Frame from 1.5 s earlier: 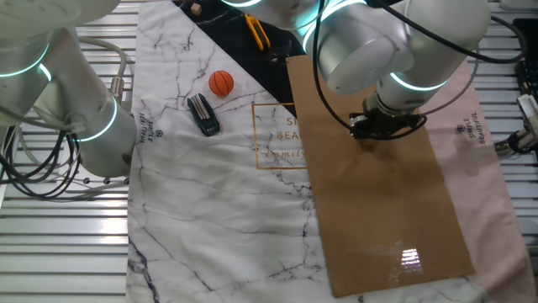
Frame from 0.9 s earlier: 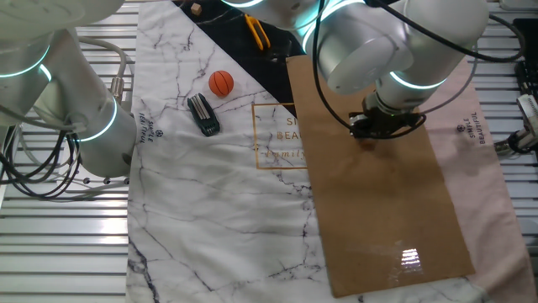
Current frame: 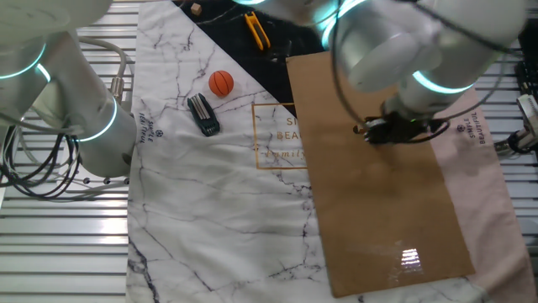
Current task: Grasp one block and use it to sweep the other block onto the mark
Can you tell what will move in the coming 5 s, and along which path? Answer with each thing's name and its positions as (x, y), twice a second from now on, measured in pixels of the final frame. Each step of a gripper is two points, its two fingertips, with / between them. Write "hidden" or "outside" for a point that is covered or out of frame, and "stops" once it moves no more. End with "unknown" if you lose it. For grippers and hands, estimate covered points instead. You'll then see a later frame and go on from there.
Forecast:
larger wooden block: (381, 143) (398, 132) (415, 121) (415, 122) (411, 126) (407, 130) (403, 128) (401, 126) (400, 124) (396, 123) (394, 121)
gripper: (378, 144)/(389, 143) (394, 133)/(406, 133) (410, 122)/(422, 124) (409, 124)/(419, 130) (405, 128)/(413, 136) (399, 125)/(403, 135) (397, 124)/(401, 134) (397, 122)/(400, 132) (396, 121)/(399, 131) (392, 118)/(395, 128) (388, 117)/(391, 127)

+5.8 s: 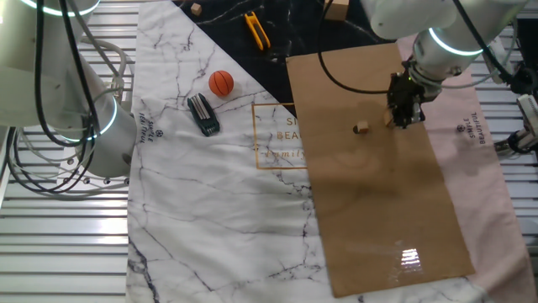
larger wooden block: (392, 118) (389, 119) (387, 120) (384, 121) (381, 122) (381, 123) (379, 123) (377, 124) (379, 122) (384, 119) (388, 115)
gripper: (389, 114)/(392, 124) (389, 112)/(391, 122) (380, 118)/(383, 128) (382, 118)/(384, 127) (379, 119)/(381, 129) (378, 119)/(381, 129) (377, 120)/(380, 129) (375, 120)/(378, 130) (376, 120)/(378, 130) (382, 114)/(386, 124) (383, 113)/(387, 123)

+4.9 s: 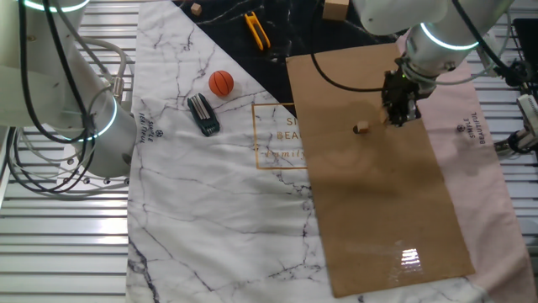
larger wooden block: (388, 115) (388, 116) (383, 118) (379, 121) (376, 124) stops
gripper: (383, 113)/(387, 123) (384, 114)/(387, 123) (379, 117)/(383, 127) (376, 120)/(379, 129) (375, 121)/(378, 130) (373, 121)/(377, 131) (372, 122)/(375, 131) (371, 122)/(374, 132) stops

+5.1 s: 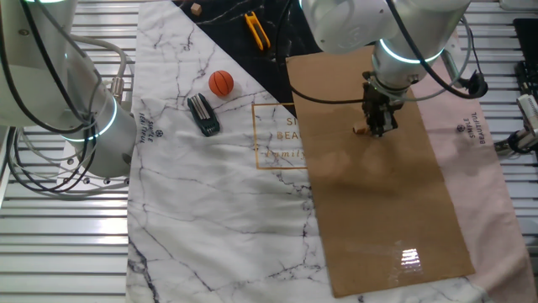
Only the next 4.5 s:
gripper: (368, 123)/(371, 133) (368, 123)/(371, 133) (368, 123)/(371, 132) (368, 123)/(371, 133) (368, 120)/(373, 134) (380, 112)/(387, 129) (392, 107)/(402, 129) (394, 104)/(406, 127) (397, 110)/(405, 126) (401, 120)/(402, 120)

